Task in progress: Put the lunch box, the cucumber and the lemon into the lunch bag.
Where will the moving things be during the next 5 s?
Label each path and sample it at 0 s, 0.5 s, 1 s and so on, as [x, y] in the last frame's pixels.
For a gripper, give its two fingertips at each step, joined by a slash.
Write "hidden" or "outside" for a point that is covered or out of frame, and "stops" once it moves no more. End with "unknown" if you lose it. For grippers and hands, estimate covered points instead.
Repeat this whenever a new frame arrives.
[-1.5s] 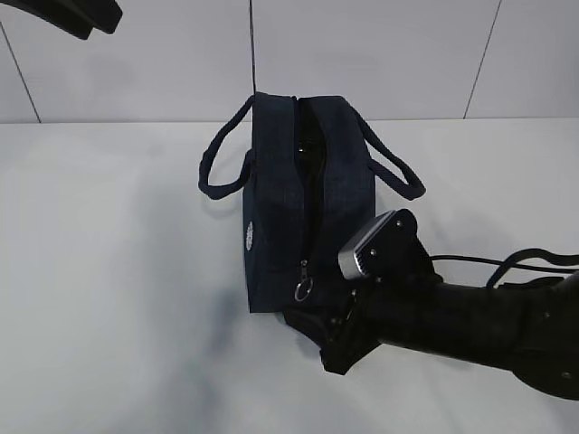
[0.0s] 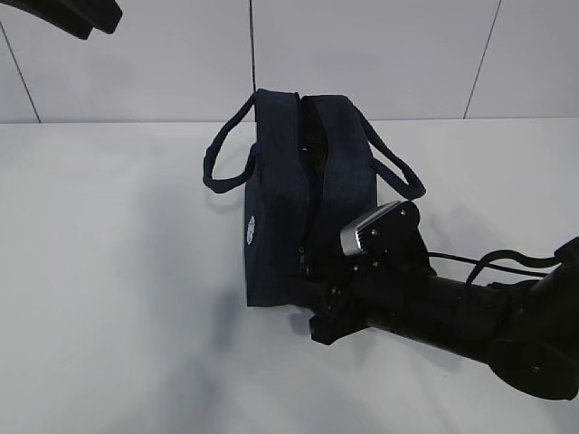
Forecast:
navy fabric lunch bag: [311, 196] [311, 196] [311, 196] [311, 195] [311, 194] [310, 194] [307, 193] [304, 191] [301, 191] [300, 196] [300, 199]
robot's left gripper: [93, 30]/[113, 26] [93, 30]/[113, 26] [92, 30]/[113, 26] [92, 30]/[113, 25] [92, 31]/[112, 26] [89, 32]/[109, 27] [84, 35]/[105, 32] [104, 125]/[125, 124] [119, 161]/[139, 164] [112, 161]/[132, 164] [112, 161]/[132, 164]
robot's right gripper: [295, 281]/[316, 267] [298, 280]/[318, 268] [288, 302]/[307, 286] [286, 286]/[305, 273] [291, 283]/[304, 274] [300, 276]/[301, 276] [302, 266]/[302, 266] [300, 262]/[300, 261] [300, 252]/[301, 251] [295, 266]/[295, 265] [302, 270]/[303, 270]

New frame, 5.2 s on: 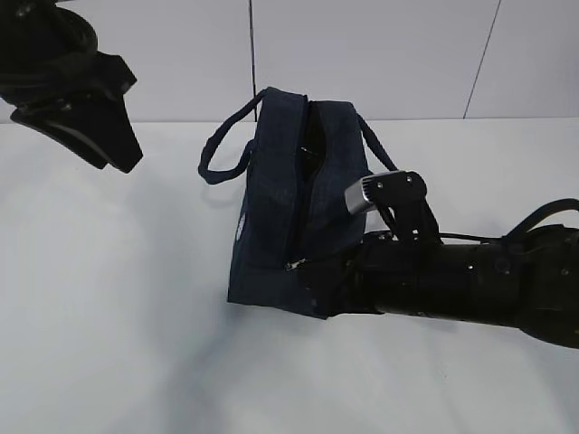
robot's left gripper: [112, 161]/[132, 164] [103, 203]/[129, 208] [126, 230]/[148, 237] [169, 274]/[185, 286] [197, 259]/[211, 274] [242, 271]/[255, 289] [261, 270]/[266, 275] [264, 268]/[265, 268] [264, 264]/[265, 265] [261, 274]/[261, 275] [261, 277]/[261, 277]
robot's right gripper: [304, 272]/[305, 271] [306, 273]/[307, 273] [308, 274]/[308, 274] [308, 274]/[308, 274] [307, 274]/[308, 274] [307, 273]/[308, 273] [307, 273]/[308, 273] [304, 259]/[304, 259] [310, 219]/[310, 219] [318, 198]/[318, 198] [319, 141]/[319, 141]

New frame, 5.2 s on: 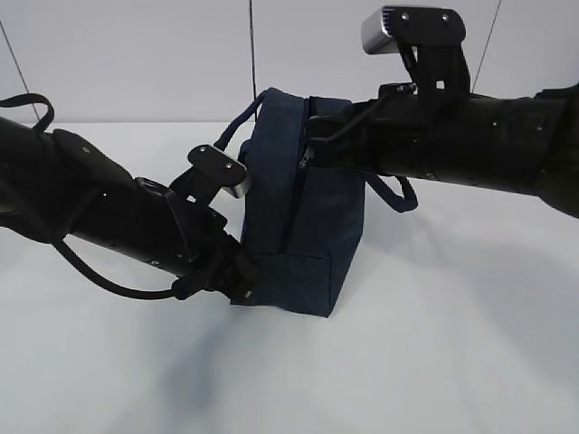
robot's left gripper: [261, 276]/[261, 277] [260, 276]/[261, 277] [260, 276]/[261, 276] [260, 276]/[261, 277] [261, 277]/[261, 277] [262, 279]/[263, 280] [266, 281]/[268, 283] [232, 242]/[251, 250] [237, 124]/[257, 121] [269, 132]/[288, 129] [279, 134]/[298, 128]
robot's right gripper: [317, 128]/[317, 128] [317, 123]/[317, 123] [309, 90]/[309, 90] [315, 68]/[316, 68] [309, 63]/[310, 63] [323, 76]/[324, 76] [326, 75]/[327, 75] [327, 75]/[327, 75] [329, 77]/[329, 77] stops

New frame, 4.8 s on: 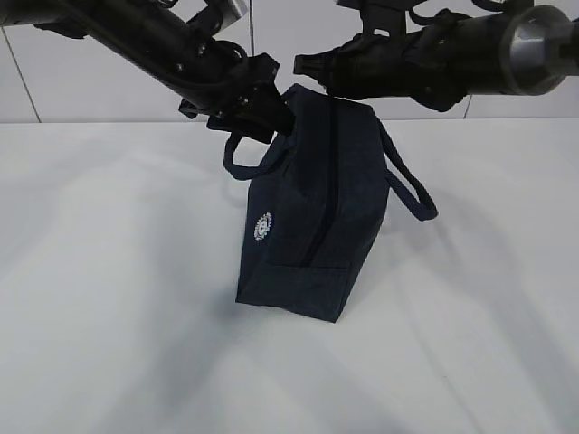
navy fabric lunch bag: [314, 202] [313, 202] [313, 202] [308, 205] [299, 215] [292, 219] [294, 224] [292, 230] [290, 232] [291, 227] [288, 226]
robot's left gripper: [279, 137]/[298, 132] [277, 124]/[297, 115] [279, 133]/[299, 125] [291, 162]/[307, 156] [282, 185]/[282, 185] [275, 182]/[275, 182] [279, 185]/[279, 185] [277, 189]/[277, 189] [268, 190]/[274, 190] [268, 149]/[292, 149] [289, 165]/[290, 165]
robot's right gripper: [330, 79]/[331, 79] [333, 81]/[334, 81] [333, 81]/[334, 81] [333, 81]/[334, 81] [339, 89]/[339, 89] [347, 94]/[347, 95] [357, 115]/[357, 116] [358, 128]/[358, 128] [361, 132]/[362, 132] [366, 118]/[367, 118] [365, 118]/[365, 118]

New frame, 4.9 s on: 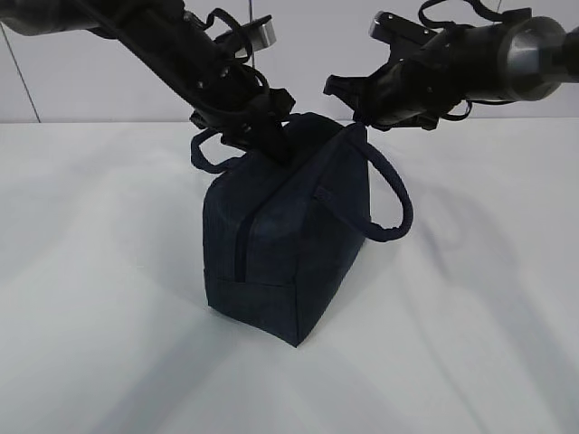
robot's left gripper: [288, 163]/[292, 163] [288, 165]/[288, 165] [285, 166]/[285, 166] [284, 168]/[285, 168] [269, 174]/[287, 174] [258, 176]/[276, 176] [200, 138]/[222, 142] [122, 71]/[148, 78] outside outside outside
robot's right gripper: [365, 118]/[365, 118] [368, 125]/[368, 126] [367, 131]/[368, 131] [368, 126]/[371, 126] [376, 98]/[401, 98] [450, 81]/[476, 68] [466, 84]/[487, 77] [511, 43]/[549, 37] outside outside outside

